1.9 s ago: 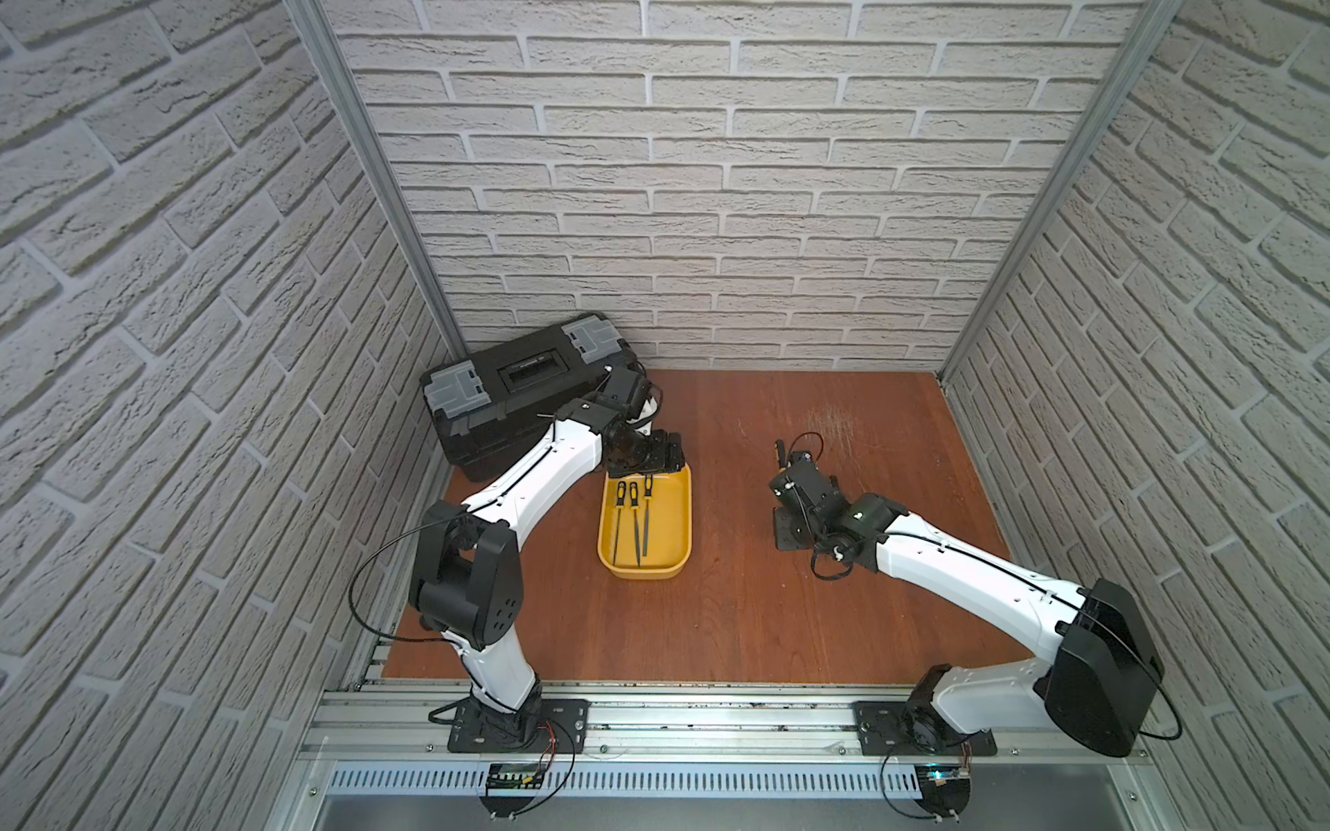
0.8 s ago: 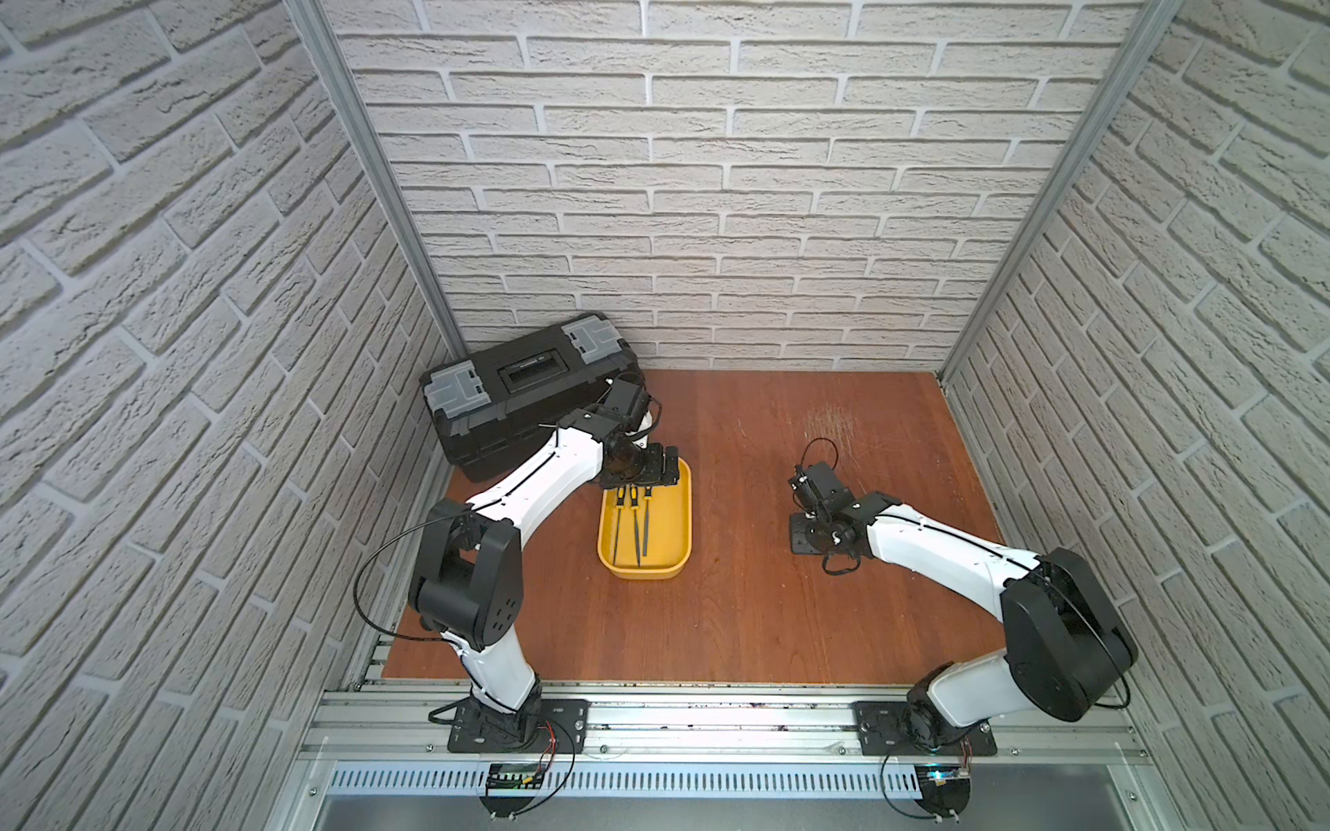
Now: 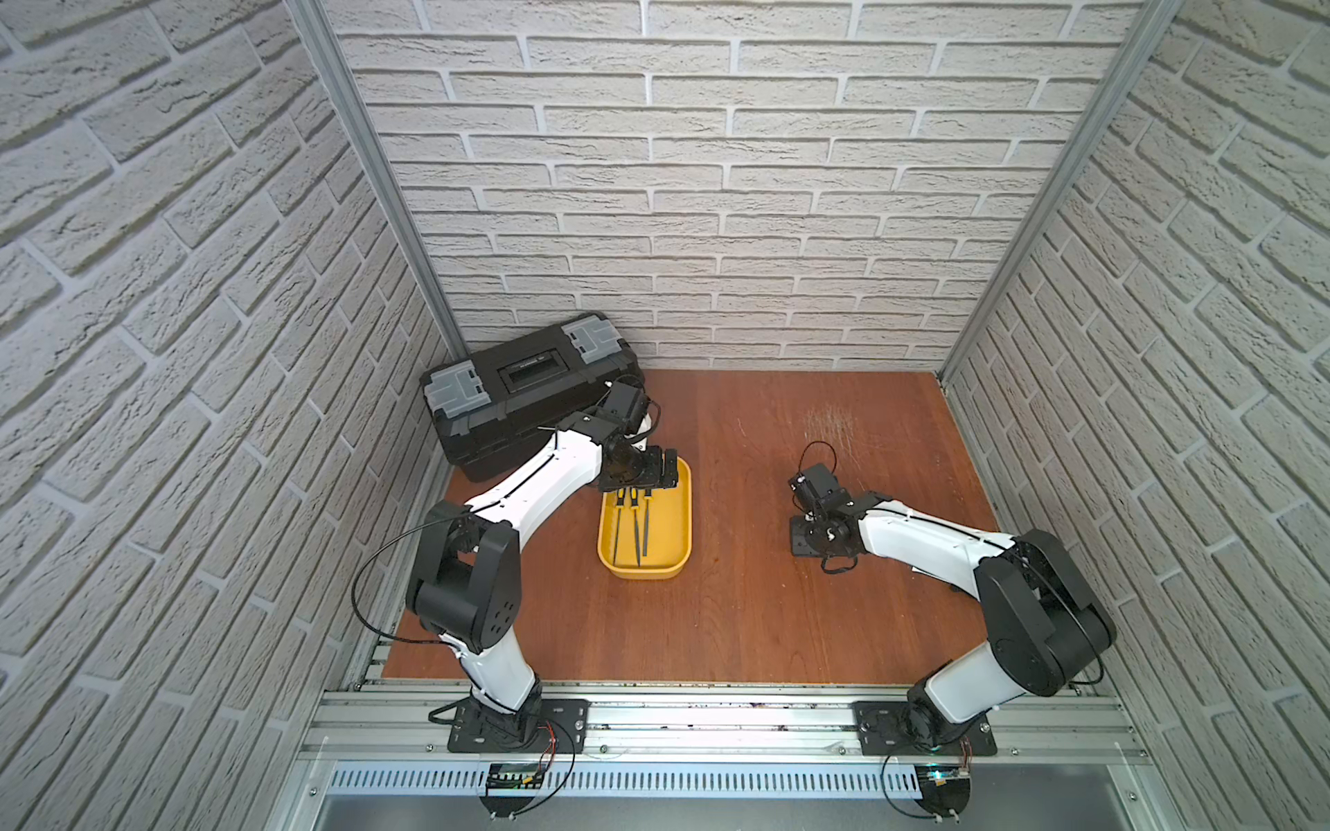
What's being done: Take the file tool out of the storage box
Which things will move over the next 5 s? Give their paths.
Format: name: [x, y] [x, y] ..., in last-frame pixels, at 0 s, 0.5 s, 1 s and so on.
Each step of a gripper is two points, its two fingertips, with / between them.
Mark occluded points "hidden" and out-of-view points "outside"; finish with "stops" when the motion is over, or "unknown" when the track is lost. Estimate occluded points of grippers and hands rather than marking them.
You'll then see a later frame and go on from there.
robot's right gripper: [806, 542]/[808, 542] [807, 549]/[809, 549] [806, 549]/[808, 549] [804, 547]/[808, 547] [800, 545]/[810, 545] [803, 523]/[819, 522] [776, 516]/[817, 510] [776, 516]/[817, 509] [777, 522]/[818, 515] stops

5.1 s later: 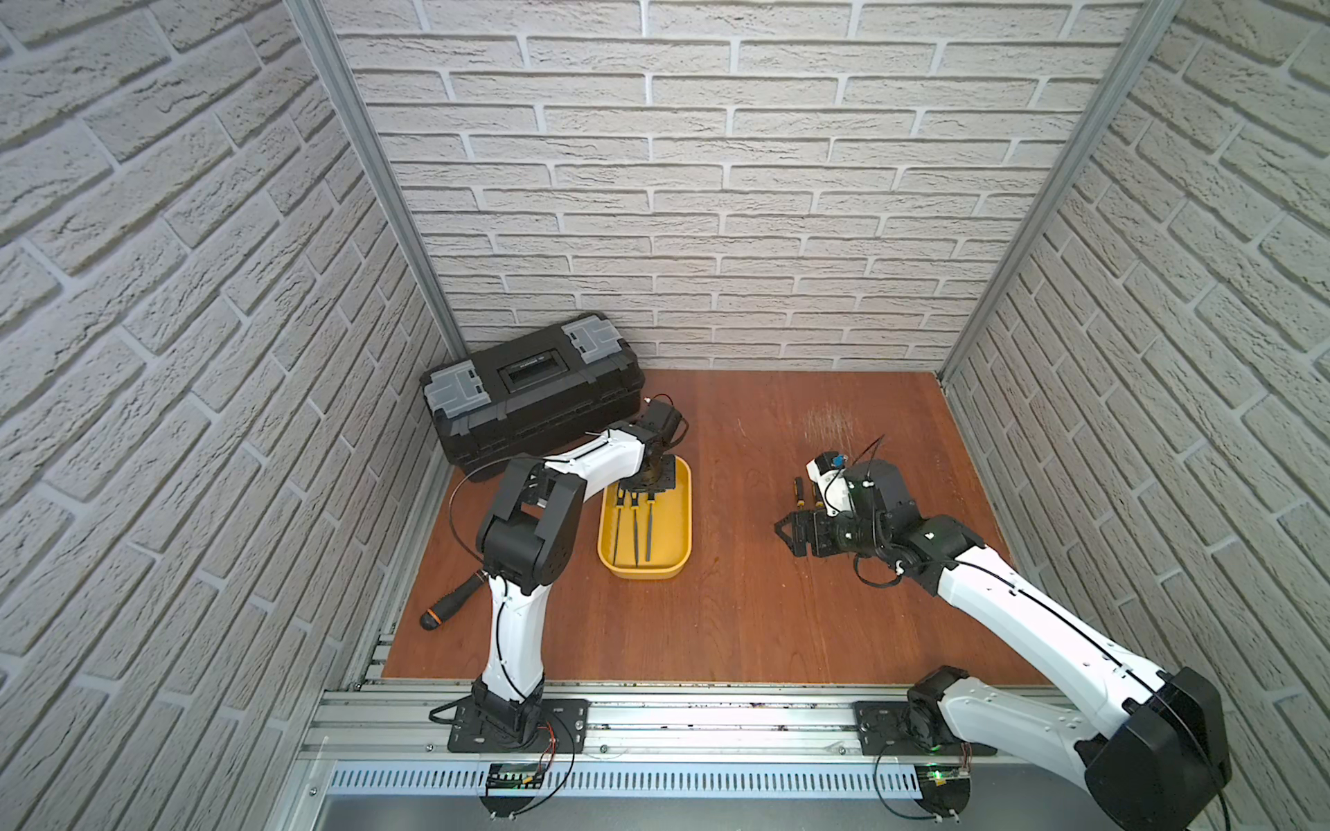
black and yellow handled file: [651, 519] [655, 499] [662, 491] [669, 484] [675, 477] [675, 476] [677, 475] [684, 474] [714, 475] [747, 482] [774, 498]
robot's left gripper: [648, 484]/[657, 483] [650, 456]/[658, 454] [662, 444]/[670, 440] [667, 437]/[675, 433] [667, 435]/[674, 431] [667, 433]/[674, 429] [667, 433]/[674, 429] [666, 433]/[676, 428] [656, 435]/[683, 422] [628, 449]/[673, 437] [619, 461]/[666, 453]
robot's right gripper: [777, 528]/[817, 521] [759, 523]/[792, 519] [711, 524]/[732, 520] [690, 521]/[703, 518] [684, 521]/[692, 519] [684, 522]/[689, 521] [684, 517]/[687, 516] [688, 516]/[690, 516] [702, 516]/[703, 516] [753, 527]/[755, 527] [784, 537]/[786, 537]

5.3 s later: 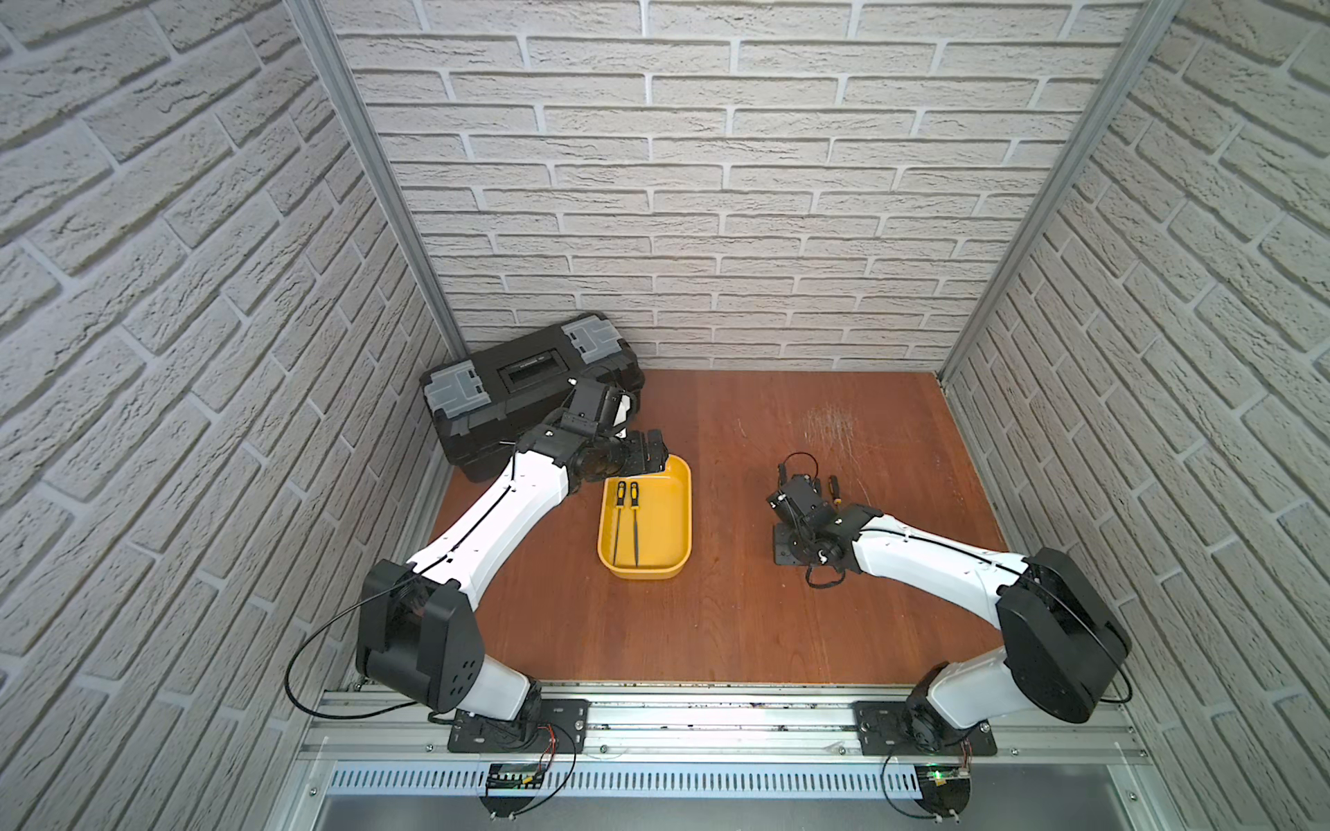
robot's left gripper: [620, 462]/[667, 455] [620, 463]/[668, 457] [626, 467]/[673, 462] [626, 467]/[674, 462] [626, 467]/[674, 462] [626, 472]/[674, 467] [618, 476]/[663, 475] [628, 477]/[655, 477] [632, 488]/[652, 488] stops
robot's right gripper: [789, 545]/[791, 545] [788, 547]/[789, 547] [786, 550]/[788, 551] [786, 550]/[788, 550] [783, 549]/[790, 550] [788, 534]/[798, 535] [788, 497]/[806, 496] [765, 505]/[812, 495] [765, 511]/[810, 499] [762, 514]/[806, 501] [758, 519]/[800, 505]

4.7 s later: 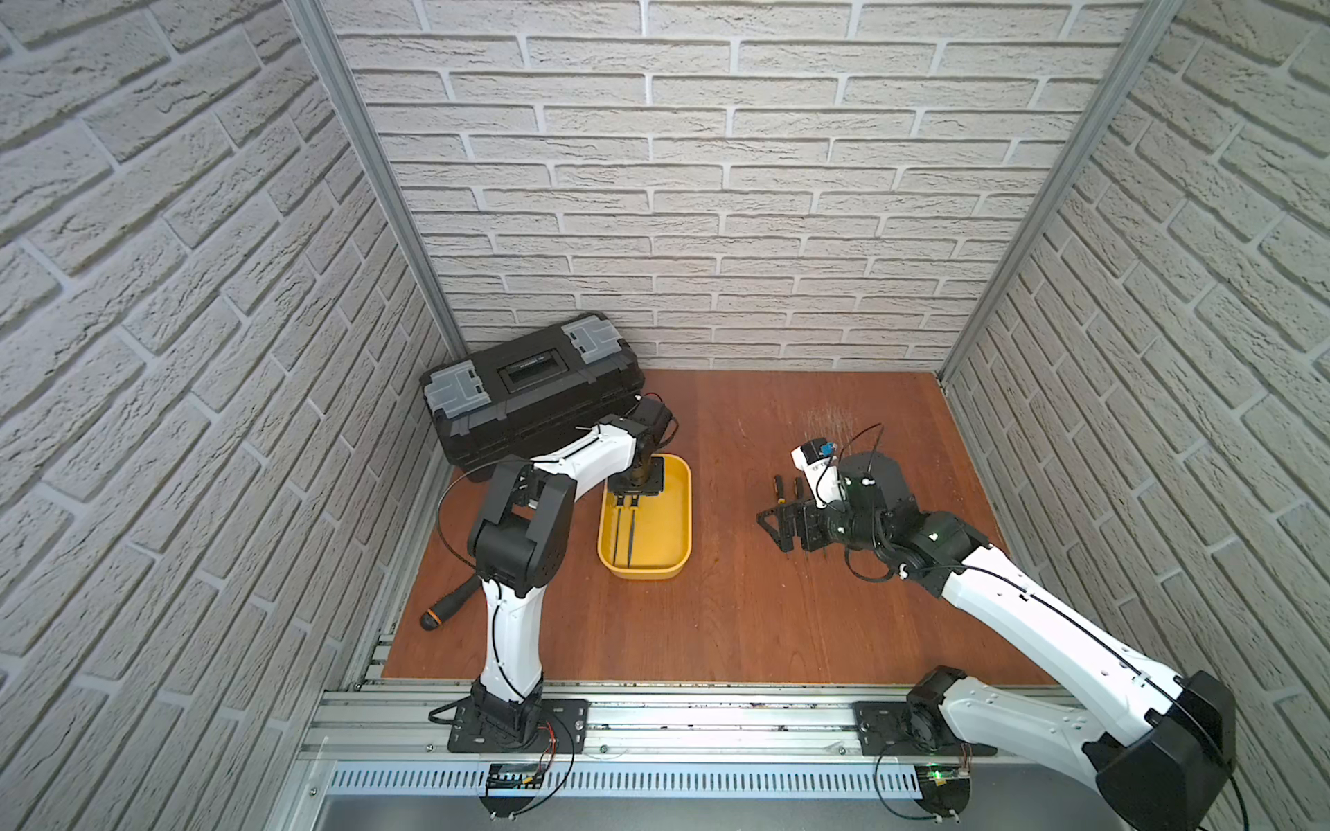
black and yellow handled file: [632, 524] [632, 524] [642, 512] [652, 501] [663, 490] [671, 484] [671, 476] [670, 474] [669, 474] [690, 476] [725, 481]
robot's left gripper: [630, 490]/[648, 489] [630, 492]/[646, 492] [634, 491]/[643, 491] [640, 468]/[648, 467] [652, 447]/[660, 444] [661, 441]/[668, 438] [662, 439]/[669, 435] [660, 437]/[667, 434] [659, 437]/[666, 434] [647, 440]/[677, 425] [635, 448]/[676, 432]
robot's right gripper: [759, 517]/[802, 503] [758, 519]/[800, 505] [756, 520]/[798, 506] [745, 520]/[780, 509] [724, 515]/[743, 511] [696, 521]/[707, 519] [679, 518]/[687, 516] [677, 514]/[680, 513] [679, 514]/[680, 514] [689, 515]/[691, 515] [735, 518]/[737, 518]

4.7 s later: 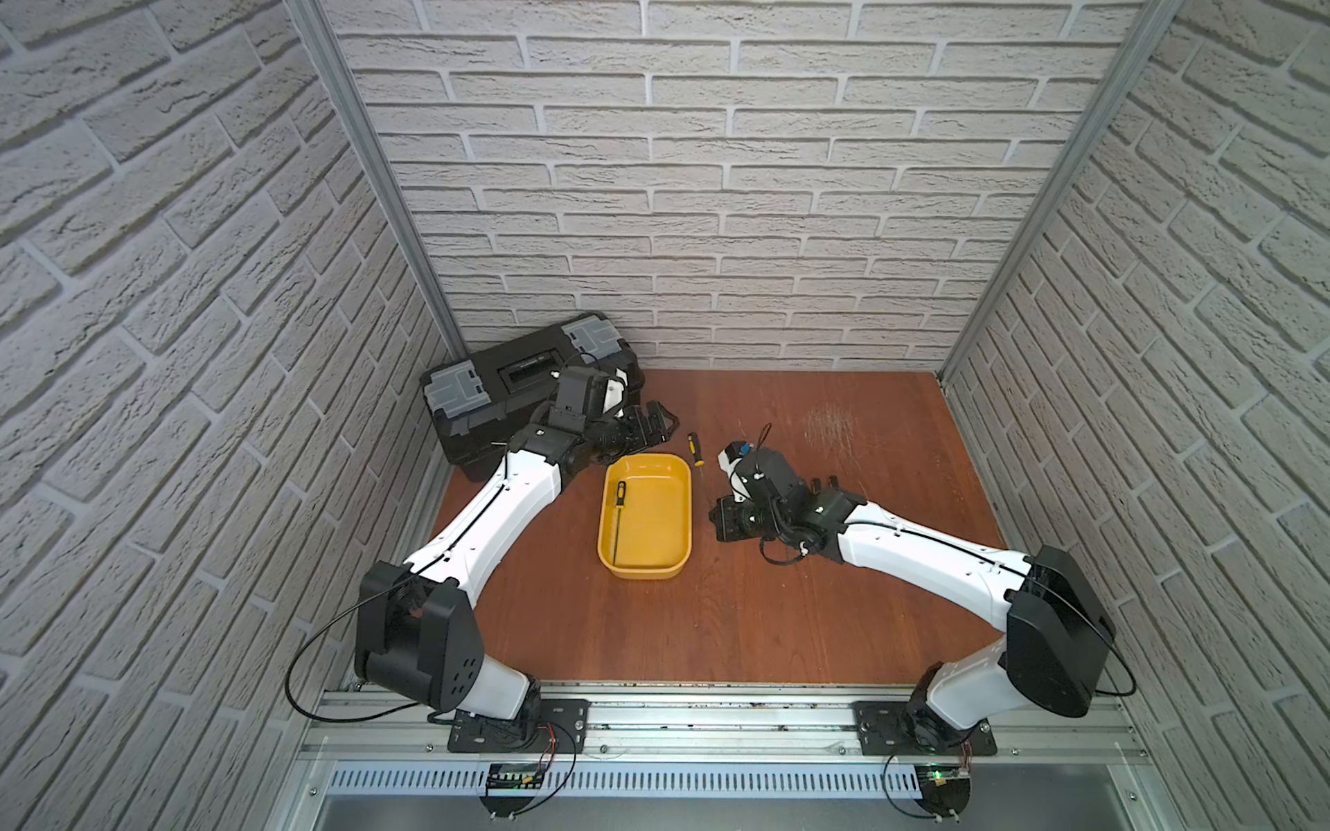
black and yellow handled file: [709, 478] [740, 485] [759, 494] [763, 507] [766, 513] stops
robot's left gripper: [638, 440]/[677, 423] [631, 457]/[673, 442] [623, 461]/[667, 447] [622, 460]/[666, 447] [621, 463]/[665, 450] [621, 463]/[665, 450] [621, 463]/[665, 450] [620, 463]/[665, 450] [617, 471]/[662, 460] [613, 485]/[661, 477] [611, 488]/[654, 485]
robot's right gripper: [710, 516]/[712, 516] [749, 517]/[751, 517] [765, 531]/[767, 531] [770, 545]/[772, 545] [769, 545]/[771, 545] [770, 550]/[772, 550] [770, 548]/[771, 548] [769, 547]/[772, 547] [769, 546]/[776, 546] [772, 521]/[782, 520] [759, 515]/[786, 510]

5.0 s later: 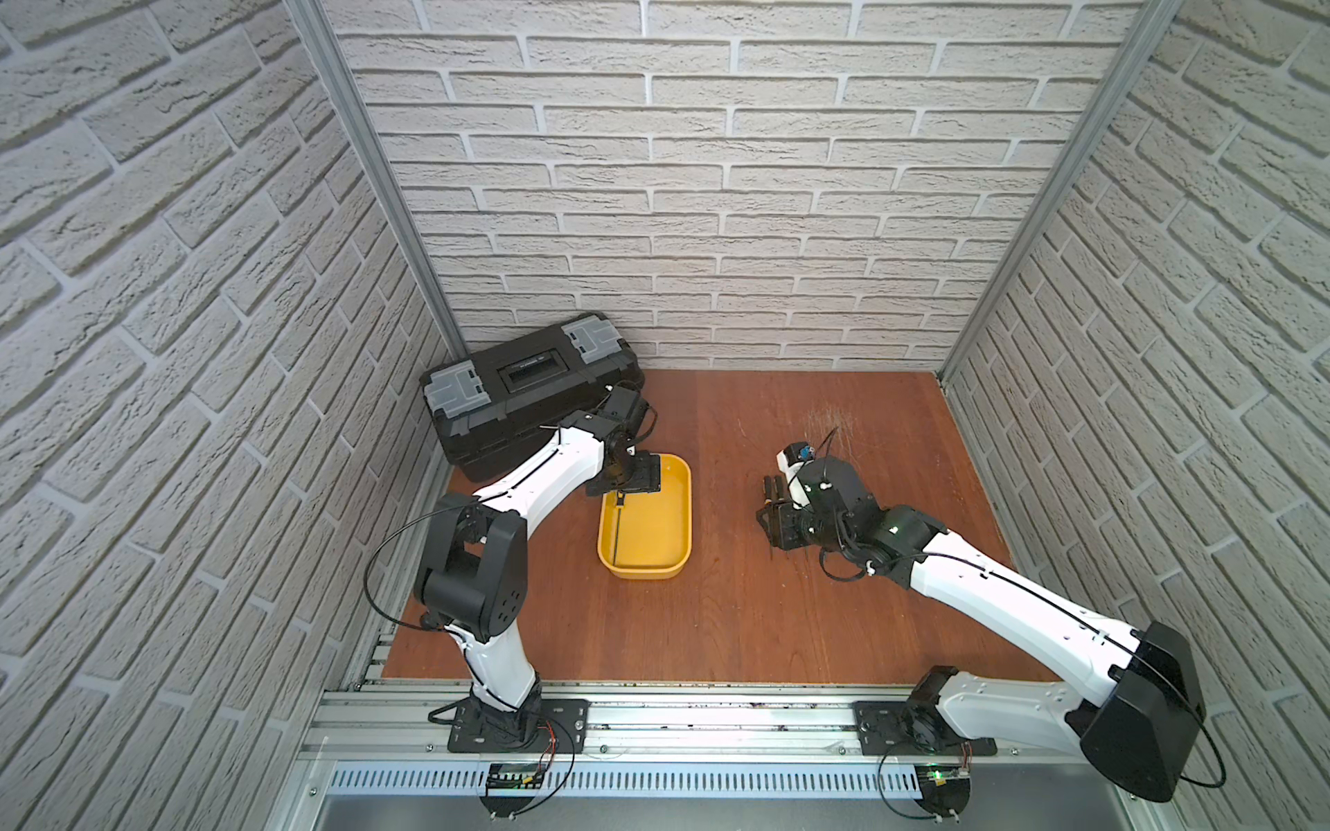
black and yellow handled file: [619, 521] [619, 521] [619, 521] [619, 521] [621, 521] [624, 521] [628, 520] [637, 520] [652, 504] [667, 492] [676, 481]
robot's left gripper: [611, 488]/[654, 485] [622, 482]/[652, 482] [619, 488]/[641, 491] [616, 488]/[637, 492] [626, 488]/[644, 490] [630, 486]/[647, 488] [637, 485]/[646, 486] [639, 488]/[646, 488] [651, 460]/[659, 459] [660, 446]/[667, 443] [667, 441]/[674, 437]
robot's right gripper: [759, 515]/[786, 510] [750, 519]/[788, 508] [746, 527]/[790, 514] [745, 531]/[788, 518] [747, 532]/[790, 519] [748, 532]/[791, 519] [749, 533]/[792, 520] [748, 533]/[789, 520] [731, 529]/[765, 520] [708, 528]/[731, 524] [688, 523]/[704, 520]

